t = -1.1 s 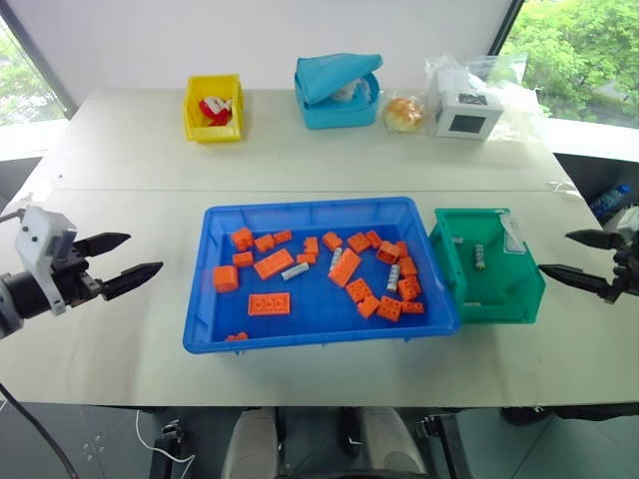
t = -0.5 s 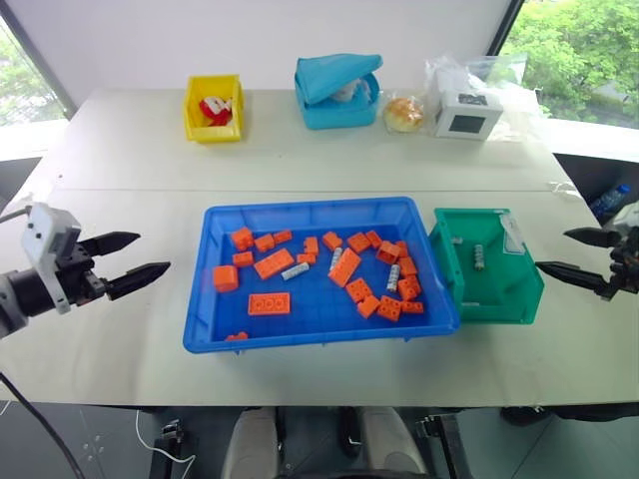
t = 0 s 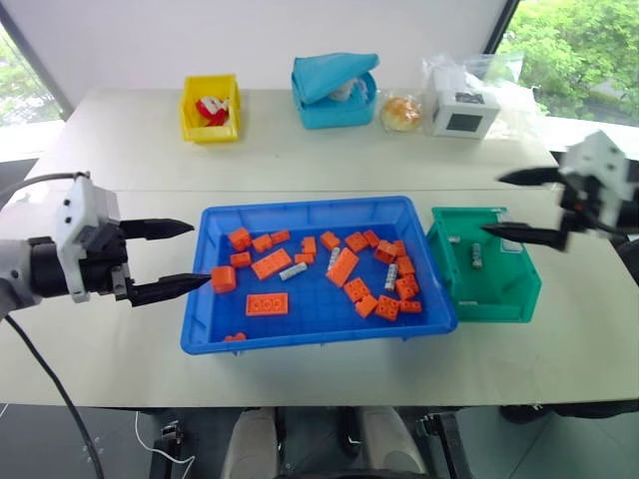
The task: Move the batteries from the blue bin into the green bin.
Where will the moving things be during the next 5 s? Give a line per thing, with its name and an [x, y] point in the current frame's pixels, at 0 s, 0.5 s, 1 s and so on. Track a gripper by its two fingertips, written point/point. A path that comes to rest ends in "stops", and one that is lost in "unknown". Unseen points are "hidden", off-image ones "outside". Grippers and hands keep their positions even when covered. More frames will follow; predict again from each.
grey battery: [295, 270] [295, 270] [295, 270] [352, 250] [424, 226] [466, 253] [466, 282] [464, 291] stops
long orange brick: [344, 266] [344, 266] [344, 266] [344, 266] [344, 266] [344, 266] [344, 266] [344, 266] [344, 266] [340, 265] [305, 266]
left gripper: [195, 228]/[212, 277] [222, 272]/[226, 332] [224, 265]/[232, 320] [231, 260]/[239, 317] [242, 259]/[250, 315] [252, 253]/[260, 307] [257, 248]/[263, 302] [252, 249]/[263, 302] [251, 245]/[263, 298] [252, 240]/[265, 294] [255, 242]/[267, 294]
right gripper: [497, 179]/[480, 228] [310, 236]/[318, 269] [289, 261]/[296, 287] [350, 243]/[353, 263] [427, 221]/[425, 234] [430, 221]/[425, 244] [370, 215]/[370, 253] [345, 235]/[356, 271] [342, 234]/[356, 268] [338, 237]/[352, 269] [321, 242]/[329, 270]

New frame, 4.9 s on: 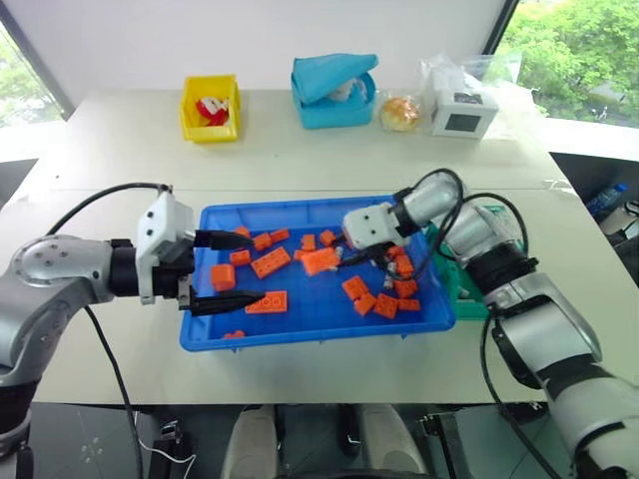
grey battery: [336, 259] hidden [336, 259] [336, 259] [336, 261] [355, 262] [449, 250] [463, 255] stops
grey battery: [393, 277] [393, 277] [393, 277] [393, 277] [393, 277] [393, 277] [393, 277] [393, 277] [393, 277] [393, 277] [385, 240]
long orange brick: [321, 260] [243, 290] stops
left gripper: [254, 242]/[266, 294] [261, 242]/[272, 294] [261, 242]/[273, 295] [264, 244]/[276, 297] [269, 242]/[280, 295] [270, 241]/[281, 292] [276, 236]/[287, 287] [280, 232]/[289, 285] [276, 232]/[287, 285] [268, 234]/[283, 286] [268, 229]/[283, 282]
right gripper: [330, 242]/[336, 265] [284, 239]/[297, 287] [336, 234]/[338, 273] [347, 239]/[331, 271] [344, 243]/[327, 272] [362, 244]/[345, 270] [472, 215]/[439, 238] [424, 203]/[415, 246] [384, 237]/[398, 265] [374, 251]/[407, 271] [376, 224]/[393, 240]

